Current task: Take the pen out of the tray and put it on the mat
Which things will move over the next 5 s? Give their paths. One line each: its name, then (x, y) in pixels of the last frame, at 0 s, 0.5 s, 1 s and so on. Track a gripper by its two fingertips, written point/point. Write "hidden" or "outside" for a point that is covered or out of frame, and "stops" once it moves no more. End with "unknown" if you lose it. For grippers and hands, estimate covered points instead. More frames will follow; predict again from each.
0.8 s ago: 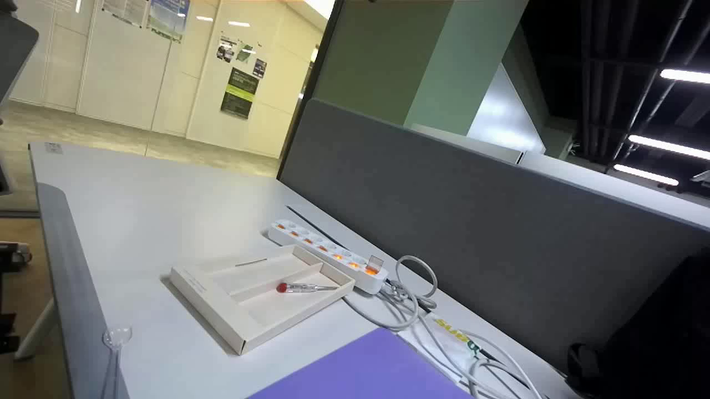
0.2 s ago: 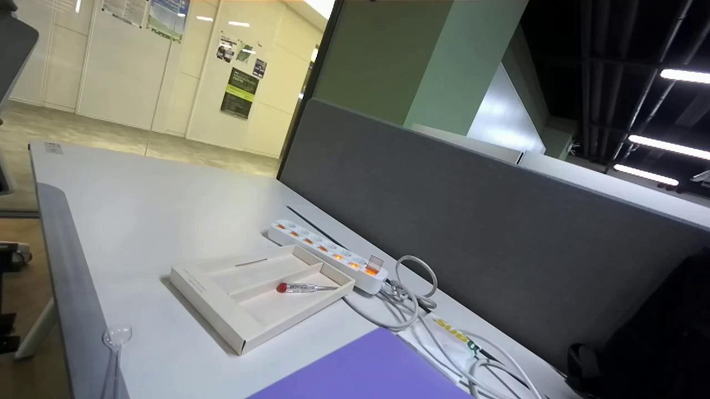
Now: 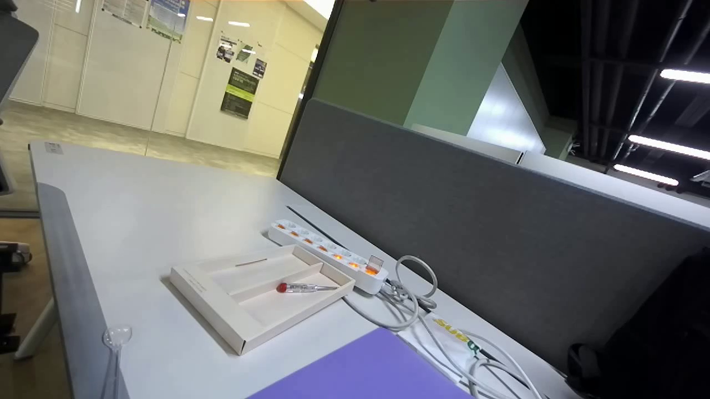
black two-finger gripper: outside (374, 30)/(451, 24) (363, 125)/(420, 137) (322, 162)/(357, 179) (316, 172)/(341, 190) (327, 201)/(335, 219) (310, 229)/(313, 249) (300, 249)/(300, 270) (301, 262)/(298, 281) (303, 274)/(297, 294) (300, 282)/(295, 301)

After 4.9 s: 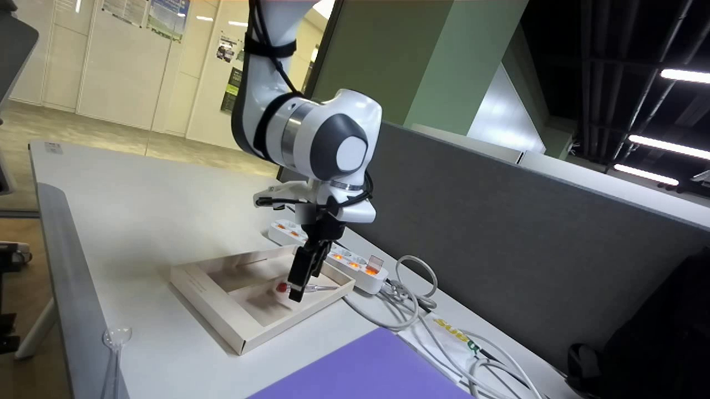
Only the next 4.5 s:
clear tester pen with red cap: (305, 288) (304, 290) (302, 291) (307, 279) (319, 272) (344, 283) (367, 299) (370, 347) (361, 382) (351, 394)
cream cardboard tray: (261, 296) (262, 296) (263, 297) (268, 284) (273, 273) stops
black two-finger gripper: (300, 280)/(294, 300) (301, 286)/(297, 301) (302, 292)/(300, 301) (308, 281)/(307, 288) (321, 273)/(319, 280) (345, 284)/(344, 291) (366, 300)/(365, 307) (365, 349)/(363, 356) (356, 384)/(354, 392) (349, 391)/(345, 398)

